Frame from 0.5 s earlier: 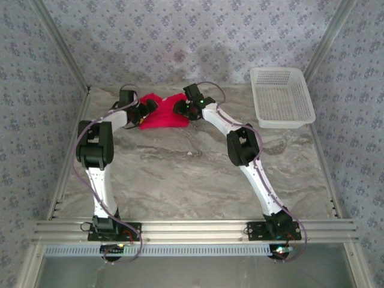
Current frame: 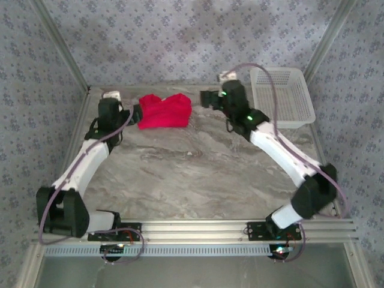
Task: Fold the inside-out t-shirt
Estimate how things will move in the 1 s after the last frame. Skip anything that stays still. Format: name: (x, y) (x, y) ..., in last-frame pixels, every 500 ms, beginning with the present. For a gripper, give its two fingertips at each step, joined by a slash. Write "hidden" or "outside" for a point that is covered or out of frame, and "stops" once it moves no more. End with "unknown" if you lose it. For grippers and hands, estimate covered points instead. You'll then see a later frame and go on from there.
robot's left gripper: (115, 113)/(136, 108) (109, 147)/(130, 147) (108, 141)/(129, 140)
robot's right gripper: (206, 93)/(229, 90) (256, 141)/(278, 142) (259, 140)/(280, 142)

